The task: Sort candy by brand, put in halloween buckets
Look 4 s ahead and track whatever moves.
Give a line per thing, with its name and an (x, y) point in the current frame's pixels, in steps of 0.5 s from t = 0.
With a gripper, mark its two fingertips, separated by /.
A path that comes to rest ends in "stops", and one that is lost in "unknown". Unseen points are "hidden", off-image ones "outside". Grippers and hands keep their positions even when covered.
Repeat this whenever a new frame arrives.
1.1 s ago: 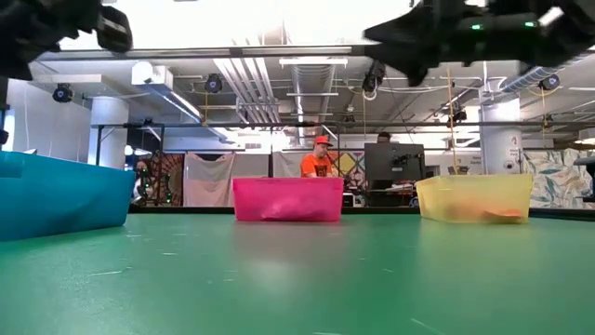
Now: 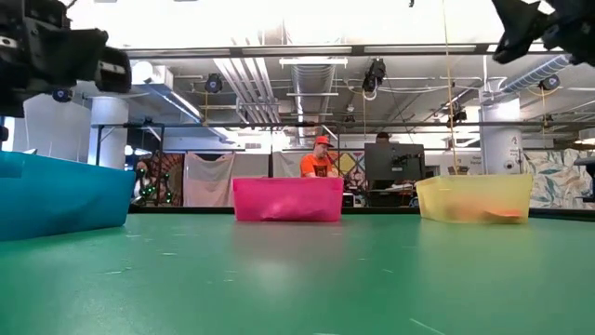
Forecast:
robot's left gripper: (101, 32)/(101, 32) (104, 54)/(104, 54) stops
robot's right gripper: outside (499, 1)/(477, 18) (498, 2)/(476, 23) stops

